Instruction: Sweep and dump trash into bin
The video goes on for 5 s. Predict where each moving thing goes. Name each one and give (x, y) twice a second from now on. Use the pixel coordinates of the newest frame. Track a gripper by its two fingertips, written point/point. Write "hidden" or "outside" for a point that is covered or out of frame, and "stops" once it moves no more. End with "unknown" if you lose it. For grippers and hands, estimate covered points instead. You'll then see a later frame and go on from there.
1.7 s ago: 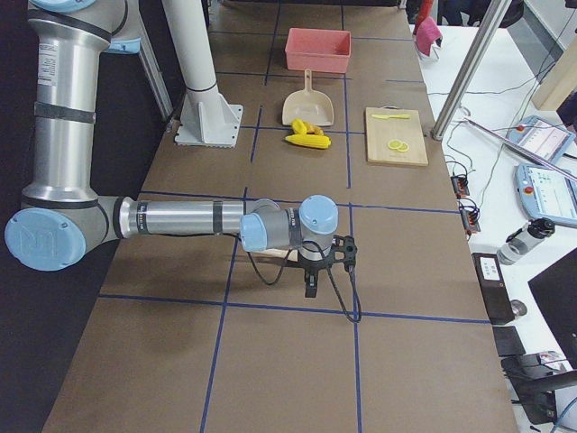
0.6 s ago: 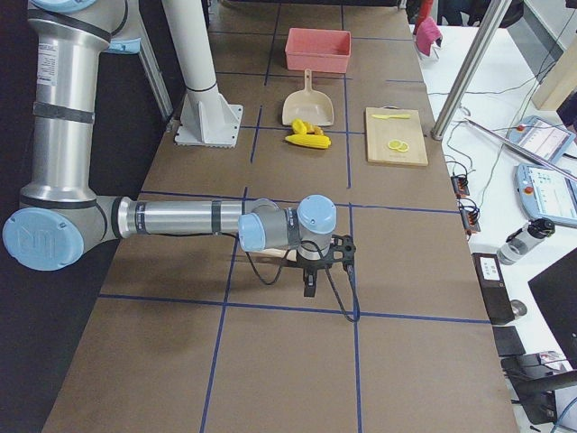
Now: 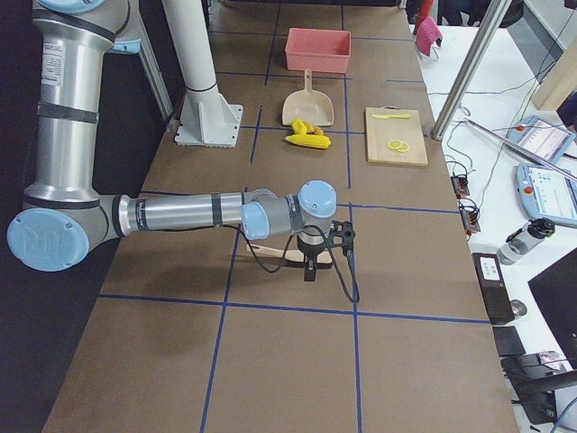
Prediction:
beige hand brush with black bristles: (294, 256) (294, 256) (294, 256) (294, 256) (294, 256) (294, 255) (295, 249) (300, 227) (305, 205) (307, 194) (307, 188)
robot's left gripper: (328, 0)/(326, 8) (333, 18)/(327, 24) (337, 45)/(327, 49) (336, 58)/(325, 61) (335, 66)/(322, 69) (337, 68)/(324, 73) (336, 70)/(322, 74) (331, 74)/(316, 77) (328, 72)/(310, 74) (323, 78)/(305, 81) (315, 78)/(297, 80)
robot's right gripper: (309, 249)/(308, 277) (295, 218)/(291, 243) (277, 221)/(272, 245) (267, 235)/(262, 258) (265, 238)/(261, 258) (265, 241)/(262, 257) (263, 243)/(262, 249) (268, 219)/(268, 225) (272, 200)/(272, 206) (274, 194)/(275, 200) (274, 190)/(275, 196)

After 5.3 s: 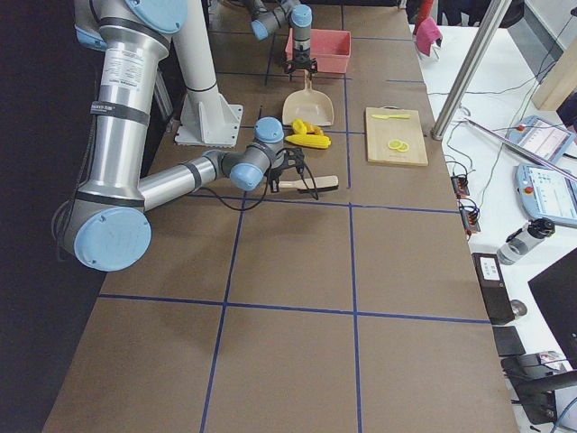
beige hand brush with black bristles: (307, 184) (306, 181) (304, 178) (302, 173) (299, 166) (297, 158) (297, 151) (296, 145) (296, 140) (297, 136) (299, 133)
beige dustpan: (307, 104) (307, 104) (307, 104) (307, 104) (307, 104) (308, 104) (309, 104) (311, 104) (314, 107) (317, 110) (317, 111)
yellow corn cob: (308, 141) (308, 141) (308, 141) (308, 141) (308, 141) (308, 141) (308, 140) (308, 139) (309, 136) (310, 132) (310, 127)
orange-brown ginger piece: (314, 129) (314, 129) (314, 129) (314, 129) (314, 129) (314, 129) (314, 129) (314, 128) (315, 126) (318, 122) (321, 119)
robot's left gripper: (310, 83)/(292, 83) (311, 85)/(293, 85) (315, 85)/(297, 86) (316, 89)/(299, 89) (313, 91)/(303, 91) (313, 90)/(306, 91) (313, 90)/(307, 90) (314, 90)/(308, 91) (316, 93)/(310, 93) (318, 97)/(311, 97) (316, 99)/(310, 100)
robot's right gripper: (274, 185)/(275, 191) (273, 181)/(274, 187) (272, 181)/(273, 187) (270, 174)/(271, 180) (266, 165)/(266, 171) (265, 156)/(266, 161) (265, 149)/(265, 155) (265, 142)/(265, 147) (265, 142)/(265, 147) (266, 135)/(266, 139) (268, 128)/(268, 132)

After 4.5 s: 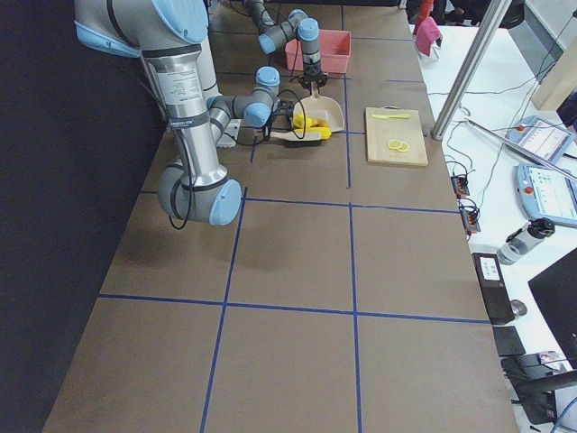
beige hand brush with black bristles: (297, 136) (299, 133) (300, 130) (303, 128) (306, 129) (309, 130) (316, 143) (318, 150) (320, 156) (322, 160) (322, 163)
beige dustpan: (317, 110) (317, 111) (317, 111) (319, 110) (325, 103) (331, 96) (349, 63) (346, 42) (340, 24) (335, 12) (331, 12)
yellow corn cob: (310, 133) (310, 128) (311, 123) (313, 118) (320, 110) (327, 103) (347, 69) (344, 48) (338, 30) (332, 26) (329, 46)
yellow oval toy food: (302, 121) (303, 118) (305, 116) (307, 112) (313, 105) (318, 98) (335, 65) (332, 44) (327, 25) (322, 16) (319, 22)
orange-brown ginger piece: (318, 123) (321, 119) (323, 116) (327, 112) (333, 105) (339, 98) (354, 63) (351, 42) (345, 23) (340, 13) (334, 20)
robot's left gripper: (318, 96)/(311, 97) (317, 99)/(310, 99) (317, 99)/(310, 100) (317, 99)/(311, 100) (318, 99)/(311, 100) (326, 86)/(320, 87) (339, 56)/(332, 57) (339, 29)/(333, 31) (333, 9)/(327, 11) outside outside
robot's right gripper: (266, 135)/(266, 140) (268, 128)/(268, 133) (271, 125)/(271, 130) (273, 125)/(273, 130) (274, 117)/(274, 122) (278, 127)/(277, 132) (283, 139)/(282, 145) (287, 146)/(286, 151) (288, 153)/(287, 158) (288, 158)/(288, 163) (289, 161)/(288, 166)

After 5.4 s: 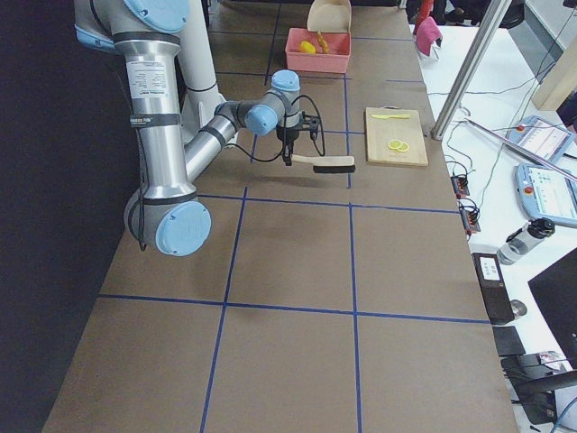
beige hand brush with black bristles: (322, 162) (323, 159) (324, 157) (324, 156) (324, 156) (324, 155) (325, 155) (327, 159) (321, 176) (311, 204) (301, 236)
beige dustpan: (330, 12) (329, 18) (327, 31) (323, 58) (317, 77) (310, 92) (305, 104) stops
orange-brown ginger piece: (322, 43) (316, 48) (312, 51) stops
robot's left gripper: outside outside (336, 13)/(329, 14) (328, 45)/(322, 46) (315, 75)/(308, 75) (309, 86)/(301, 86) (310, 88)/(301, 88) (327, 70)/(309, 73) (339, 37)/(323, 43) (338, 12)/(325, 21) (339, 6)/(328, 15)
robot's right gripper: (289, 160)/(289, 165) (289, 158)/(289, 163) (291, 155)/(290, 160) (290, 154)/(290, 159) (291, 153)/(291, 159) (292, 153)/(291, 158) (292, 153)/(292, 158) (294, 154)/(293, 160) (289, 171)/(288, 176) (275, 202)/(274, 208) (267, 230)/(265, 237)

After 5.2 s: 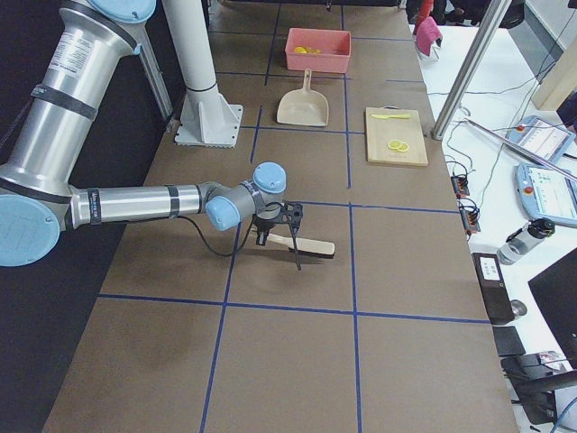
beige hand brush with black bristles: (298, 245) (293, 247) (289, 249) stops
robot's left gripper: (339, 5)/(328, 15) (340, 5)/(329, 14) (340, 5)/(329, 15) (340, 6)/(329, 15) (340, 4)/(329, 14) (336, 1)/(329, 9) outside/(331, 2) outside outside stops
robot's right gripper: (264, 235)/(263, 242) (256, 242)/(255, 249) (254, 242)/(253, 248) (254, 241)/(253, 250) (269, 220)/(265, 243) (279, 238)/(274, 266) (287, 250)/(285, 279) (307, 251)/(307, 281) stops

